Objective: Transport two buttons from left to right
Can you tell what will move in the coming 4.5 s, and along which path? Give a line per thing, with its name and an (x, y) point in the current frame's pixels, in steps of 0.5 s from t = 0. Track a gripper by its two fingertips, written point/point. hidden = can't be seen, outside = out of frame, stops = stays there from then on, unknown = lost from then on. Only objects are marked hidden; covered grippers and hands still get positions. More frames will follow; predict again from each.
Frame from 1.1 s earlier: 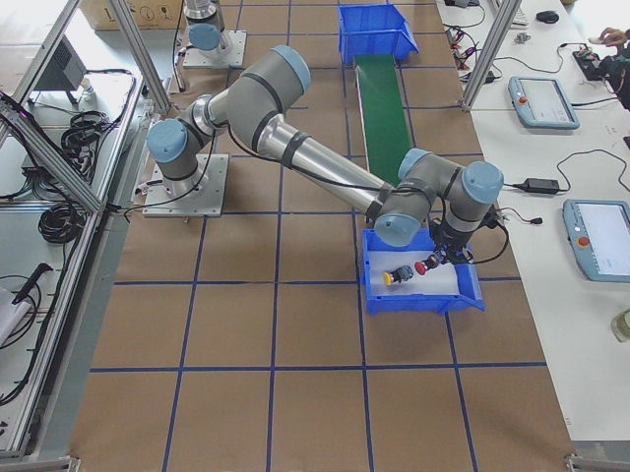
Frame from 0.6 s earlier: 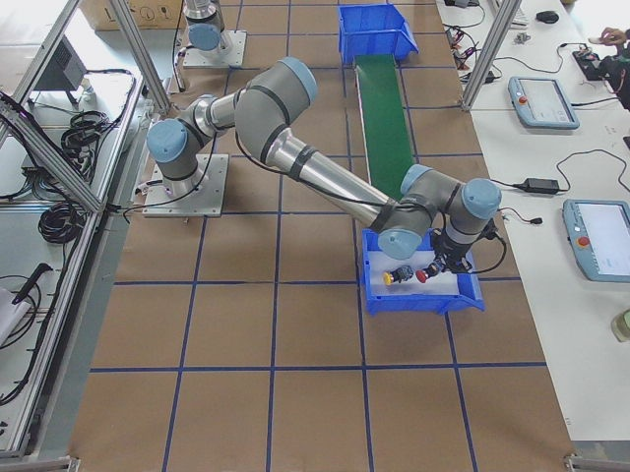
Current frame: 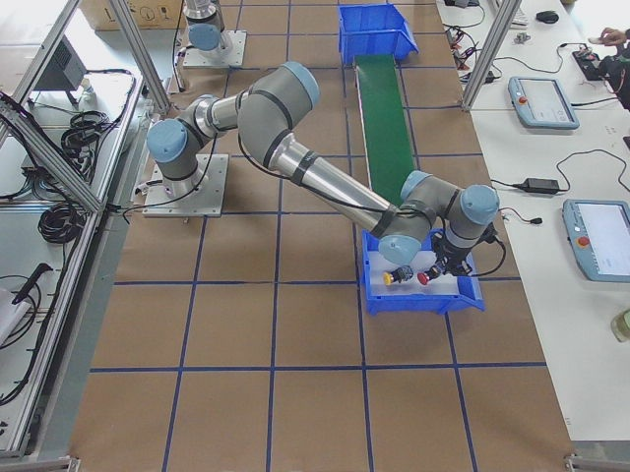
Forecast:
robot's right gripper: (439, 263)/(446, 272) (438, 261)/(447, 273) (439, 249)/(453, 267) (438, 212)/(456, 234) (438, 142)/(456, 163) (418, 86)/(431, 107) (376, 66)/(381, 88) (355, 64)/(358, 85) (349, 64)/(352, 84) (348, 67)/(350, 87)

